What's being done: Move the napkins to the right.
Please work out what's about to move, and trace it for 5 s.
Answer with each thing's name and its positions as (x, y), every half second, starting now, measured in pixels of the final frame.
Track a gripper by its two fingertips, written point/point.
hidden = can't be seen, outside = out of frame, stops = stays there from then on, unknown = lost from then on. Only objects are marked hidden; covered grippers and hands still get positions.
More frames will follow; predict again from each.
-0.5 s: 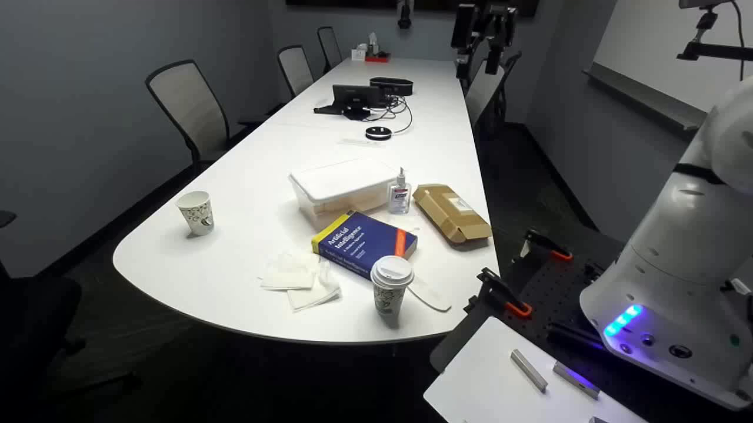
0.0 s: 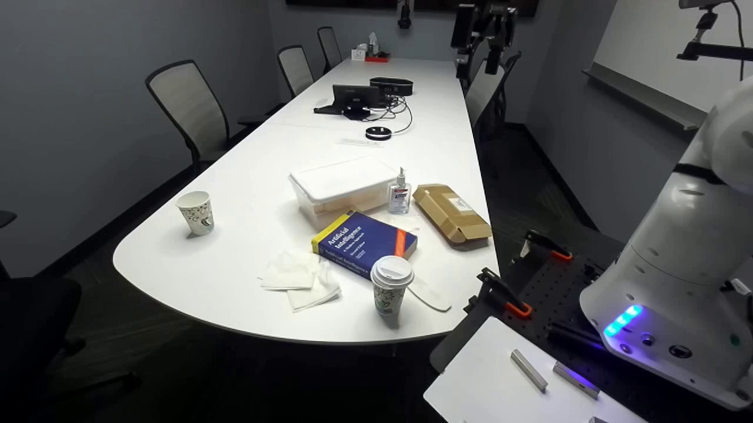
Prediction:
white paper napkins: (301, 281) (301, 281) (301, 281) (301, 281) (301, 281) (301, 281) (302, 281) (304, 282) (303, 275) (296, 257) (314, 210)
gripper: (487, 74)/(461, 78) (480, 83)/(455, 87) (419, 125)/(388, 131) (361, 177)/(323, 184) (330, 226)/(291, 231) (331, 259)/(296, 262) (324, 268)/(291, 271) (327, 274)/(300, 278) (314, 274)/(306, 275) (305, 255)/(301, 256) (320, 200)/(316, 200)

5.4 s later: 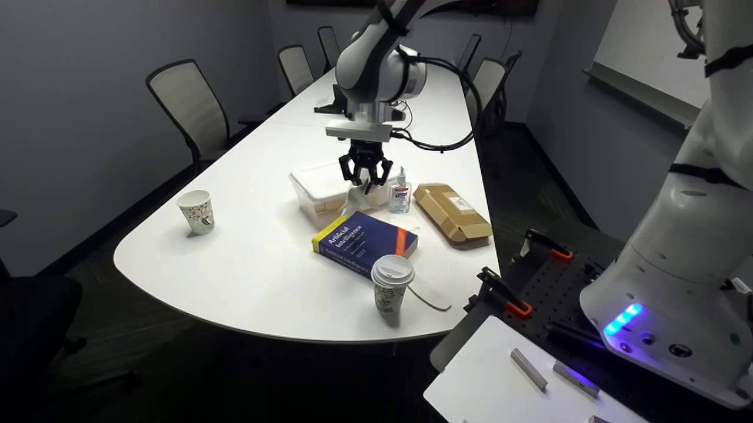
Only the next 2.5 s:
white paper napkins: (364, 199) (412, 217) (425, 236) (434, 258) (438, 270) (434, 265)
gripper: (366, 197)/(362, 196) (421, 216)/(417, 215) (443, 232)/(440, 230) (442, 257)/(438, 255) (450, 269)/(440, 265) (432, 255)/(405, 248)

